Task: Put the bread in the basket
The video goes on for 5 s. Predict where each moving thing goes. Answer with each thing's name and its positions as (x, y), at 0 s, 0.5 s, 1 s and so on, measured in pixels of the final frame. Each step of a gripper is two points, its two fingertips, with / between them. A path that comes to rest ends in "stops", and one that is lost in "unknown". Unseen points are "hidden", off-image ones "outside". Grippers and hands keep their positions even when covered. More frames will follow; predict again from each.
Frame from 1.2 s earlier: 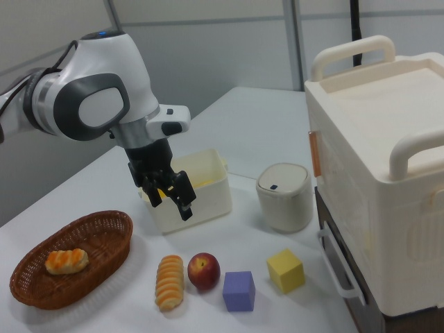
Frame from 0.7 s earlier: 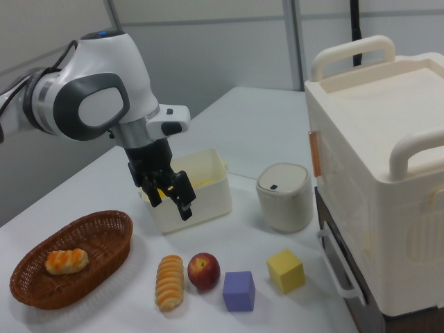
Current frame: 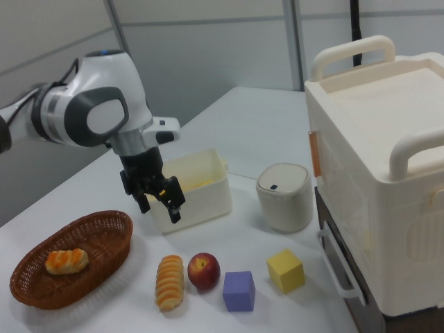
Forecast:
long ridged bread loaf: (169, 282) (169, 282) (169, 282) (169, 282) (168, 282) (160, 277) (127, 251) (102, 243) (82, 245) (65, 247) (67, 245)
gripper: (176, 220)/(148, 212) (167, 228)/(137, 224) (173, 247)/(139, 249) (178, 268)/(145, 271) (185, 277)/(152, 279) (180, 277)/(163, 278) (155, 243)/(137, 244) (93, 232)/(76, 234) (66, 230)/(50, 229) (69, 229)/(46, 225) (136, 204)/(112, 197)

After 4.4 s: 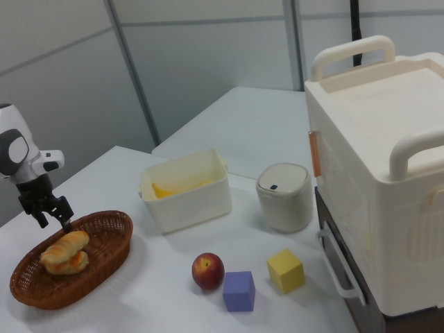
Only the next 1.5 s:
long ridged bread loaf: (65, 248) (67, 246) (69, 244) (71, 242)
gripper: (68, 230)/(46, 226) (125, 206)/(102, 200) (176, 212)/(150, 203) (182, 211)/(154, 201)

